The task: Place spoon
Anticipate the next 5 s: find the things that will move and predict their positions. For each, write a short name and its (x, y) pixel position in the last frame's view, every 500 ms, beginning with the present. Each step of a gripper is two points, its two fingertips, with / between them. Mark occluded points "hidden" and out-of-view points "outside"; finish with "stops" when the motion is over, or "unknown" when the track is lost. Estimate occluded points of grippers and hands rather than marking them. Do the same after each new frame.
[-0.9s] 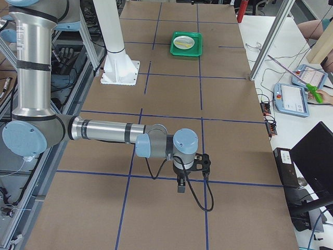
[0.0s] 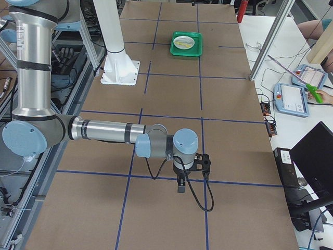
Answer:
right gripper: outside outside outside (187, 42)/(187, 40) (186, 43)/(186, 41) (184, 45)/(184, 42) (183, 45)/(184, 43) (183, 45)/(184, 44) (183, 45)/(184, 43) (184, 47)/(184, 45) (185, 49)/(185, 47)

